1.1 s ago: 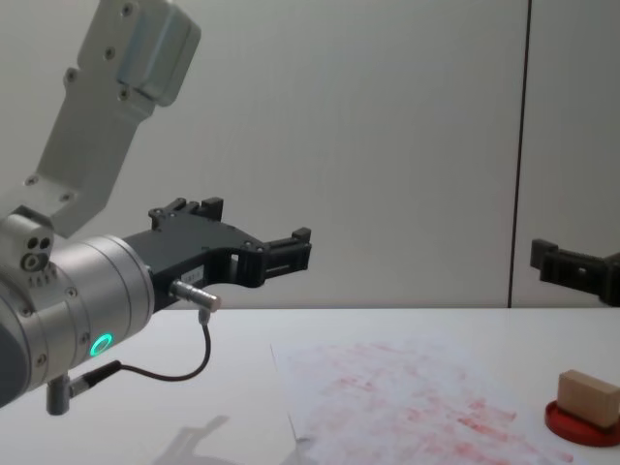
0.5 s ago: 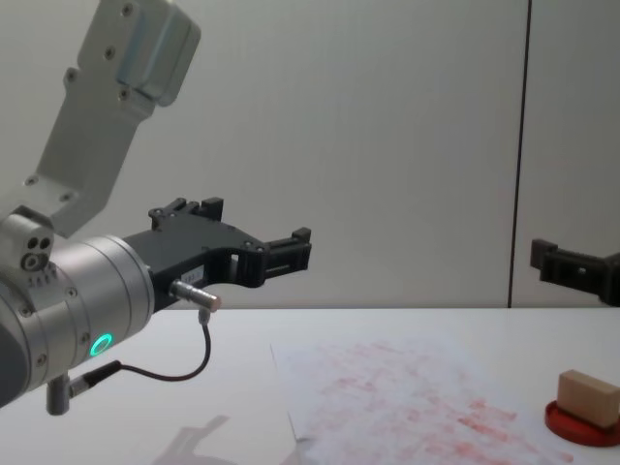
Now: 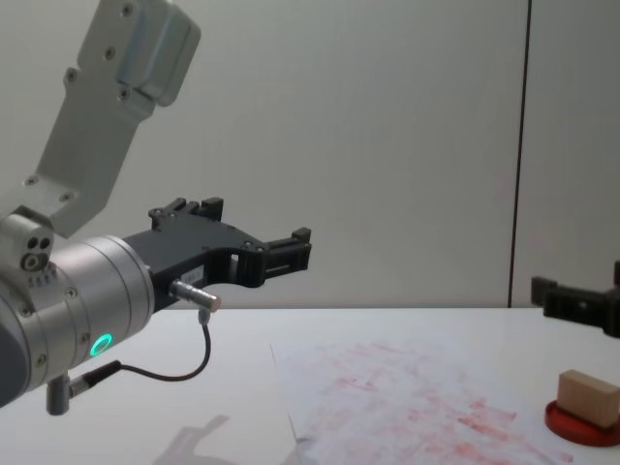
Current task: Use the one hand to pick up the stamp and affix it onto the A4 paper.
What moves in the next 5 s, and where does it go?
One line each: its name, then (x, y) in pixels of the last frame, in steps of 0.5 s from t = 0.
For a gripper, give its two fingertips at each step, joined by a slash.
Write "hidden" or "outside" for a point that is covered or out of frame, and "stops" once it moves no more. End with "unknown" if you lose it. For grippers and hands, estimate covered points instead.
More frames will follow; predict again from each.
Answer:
wooden block stamp: (588, 399) (588, 399) (588, 399) (588, 399) (589, 398) (577, 395) (527, 384) (477, 373) (459, 399) (441, 426) (432, 443)
right gripper: (540, 290)/(618, 272) (561, 334)/(618, 315) (568, 372)/(618, 351) (567, 392)/(616, 371) (571, 398)/(601, 384) (568, 391)/(588, 382) (519, 380)/(539, 370) (470, 368)/(490, 358) (452, 395)/(472, 384) (433, 422)/(454, 410) (424, 440)/(445, 427)

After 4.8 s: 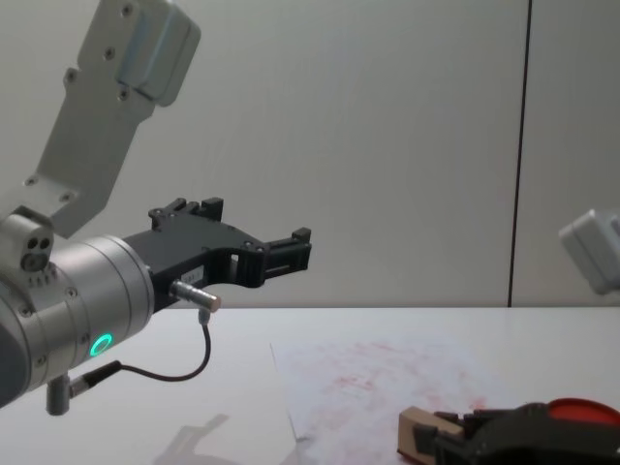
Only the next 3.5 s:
wooden block stamp: (430, 442) (435, 446) (443, 422) (501, 354) (562, 363) (595, 376) (604, 388) (607, 396)
right gripper: (422, 438)/(443, 425) (427, 443)/(448, 429) (435, 418)/(455, 406) (495, 348)/(515, 339) (555, 358)/(576, 349) (587, 371)/(608, 362) (583, 363)/(615, 351) (567, 340)/(618, 322)

